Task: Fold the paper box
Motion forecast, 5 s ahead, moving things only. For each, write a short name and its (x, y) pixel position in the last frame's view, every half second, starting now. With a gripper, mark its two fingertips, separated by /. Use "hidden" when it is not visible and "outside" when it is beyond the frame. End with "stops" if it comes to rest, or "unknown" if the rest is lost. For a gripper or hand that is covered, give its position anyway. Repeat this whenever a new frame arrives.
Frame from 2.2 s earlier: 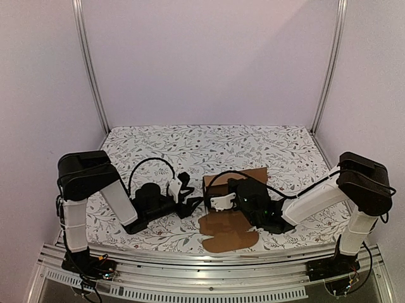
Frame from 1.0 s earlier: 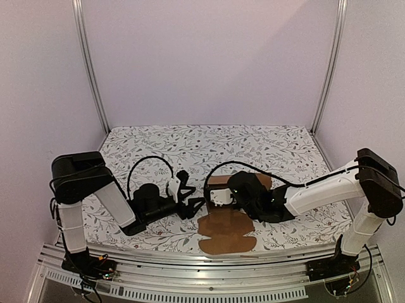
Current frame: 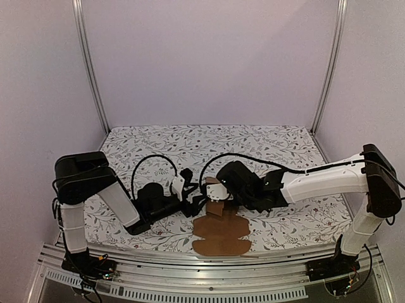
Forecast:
brown cardboard box: (225, 211) (225, 213) (220, 215) (220, 214) (221, 214) (220, 216) (214, 219) (213, 221) (213, 223) (212, 227) (210, 229)
robot's left gripper: (199, 186)/(210, 197) (204, 191)/(216, 204) (196, 192)/(210, 204) (197, 189)/(210, 199) (203, 189)/(213, 198) (204, 190)/(213, 198) (204, 192)/(207, 194) (205, 193)/(207, 195) (208, 194)/(210, 197) (204, 200)/(207, 203) (197, 200)/(203, 206)
robot's right gripper: (231, 182)/(231, 182) (229, 188)/(229, 188) (228, 189)/(228, 189) (229, 189)/(229, 189) (231, 190)/(231, 190) (229, 192)/(229, 192) (224, 199)/(224, 196) (235, 201)/(234, 183) (217, 180)/(223, 172) (210, 194)/(217, 189) (205, 199)/(212, 194)

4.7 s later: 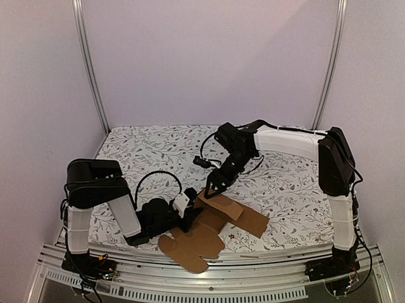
brown cardboard box: (211, 229) (208, 231) (204, 234) (200, 234) (199, 234) (203, 232) (211, 226) (204, 232) (208, 227) (212, 224) (212, 224)
robot's left gripper: (198, 204)/(203, 209) (196, 195)/(203, 201) (191, 204)/(197, 210) (188, 210)/(190, 212) (187, 209)/(189, 211) (196, 205)/(198, 207) (201, 198)/(203, 200) (188, 215)/(191, 218) (193, 200)/(200, 208) (204, 200)/(211, 207) (212, 196)/(216, 200)
robot's right gripper: (207, 198)/(213, 193) (203, 201)/(210, 195) (196, 204)/(205, 194) (194, 207)/(203, 198) (193, 205)/(203, 200) (197, 195)/(208, 194) (204, 189)/(215, 187) (191, 204)/(203, 195) (205, 189)/(217, 181) stops

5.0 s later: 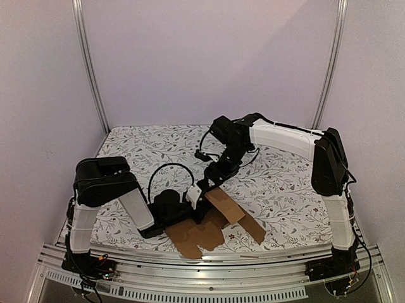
robot's left gripper: (212, 196)/(216, 200) (214, 196)/(215, 197) (213, 198)/(215, 199) (213, 198)/(216, 201) (210, 194)/(216, 198) (215, 191)/(218, 193) (213, 190)/(218, 194) (212, 191)/(217, 195) (209, 191)/(217, 196) (209, 193)/(214, 197) (211, 190)/(212, 191)
robot's right gripper: (208, 189)/(219, 183) (208, 190)/(219, 184) (224, 177)/(236, 172) (224, 184)/(234, 180) (221, 190)/(228, 187) (220, 191)/(228, 189) (220, 192)/(227, 190) (219, 192)/(227, 190) (219, 192)/(227, 191) (219, 192)/(227, 191) (216, 193)/(223, 193)

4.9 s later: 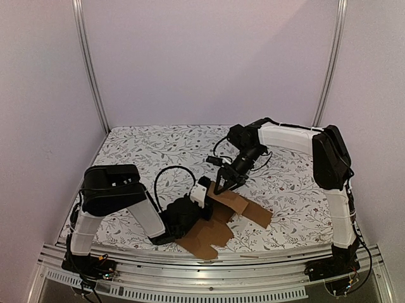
brown cardboard box: (218, 220) (216, 222) (215, 222) (215, 222) (215, 222) (215, 222) (216, 219) (210, 218) (202, 227) (202, 232) (202, 232)
robot's left gripper: (210, 190)/(212, 191) (204, 192)/(212, 196) (195, 191)/(207, 199) (198, 191)/(211, 204) (200, 158)/(217, 170) (199, 166)/(210, 172) (183, 167)/(195, 172) (169, 166)/(181, 171) (180, 174)/(191, 181) (190, 189)/(199, 196) (192, 196)/(199, 202)
robot's right gripper: (216, 194)/(223, 194) (214, 194)/(222, 195) (217, 193)/(225, 193) (233, 189)/(240, 183) (269, 211)/(273, 197) (265, 220)/(267, 205) (258, 200)/(259, 197) (240, 186)/(240, 186) (228, 194)/(228, 194) (233, 202)/(231, 195) (228, 190)/(229, 180)

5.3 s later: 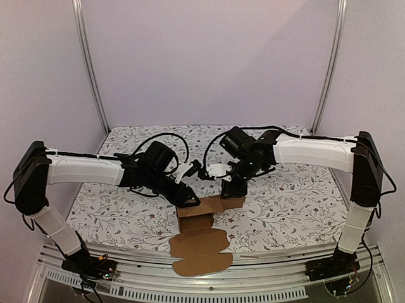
brown cardboard box: (202, 232) (202, 233) (203, 232) (203, 231) (201, 233) (194, 239) (192, 241) (191, 242) (192, 239) (193, 237) (194, 235)
robot's left gripper: (192, 199)/(199, 204) (192, 201)/(199, 205) (193, 198)/(199, 202) (194, 199)/(200, 202) (167, 183)/(178, 192) (177, 218)/(186, 234) (181, 217)/(184, 228) (184, 214)/(185, 220) (188, 208)/(188, 208) (188, 204)/(188, 205) (188, 202)/(188, 202)
robot's right gripper: (222, 198)/(223, 188) (212, 203)/(213, 192) (215, 200)/(217, 188) (240, 175)/(243, 165) (237, 190)/(240, 181) (235, 205)/(237, 196) (235, 207)/(237, 198) (234, 209)/(236, 200) (231, 215)/(232, 207) (227, 214)/(227, 207) (220, 214)/(219, 209)

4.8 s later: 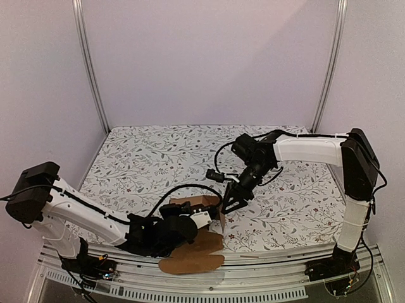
brown cardboard box: (194, 235) (195, 234) (199, 232) (206, 226) (211, 222) (211, 222) (212, 220) (213, 221) (211, 220) (208, 219) (206, 218)
robot's left gripper: (188, 203)/(188, 203) (189, 202)/(189, 202) (188, 199)/(188, 200) (190, 197)/(191, 197) (192, 194)/(192, 194) (192, 194)/(192, 195) (190, 193)/(192, 195) (190, 195)/(192, 197) (191, 195)/(193, 196) (189, 193)/(192, 195) (189, 184)/(202, 193)
robot's right gripper: (223, 213)/(223, 207) (215, 212)/(215, 206) (208, 207)/(211, 200) (206, 205)/(211, 197) (206, 199)/(213, 190) (209, 201)/(211, 189) (210, 192)/(214, 180) (204, 207)/(207, 195) (203, 201)/(207, 194) (200, 196)/(201, 194) (202, 193)/(202, 193)

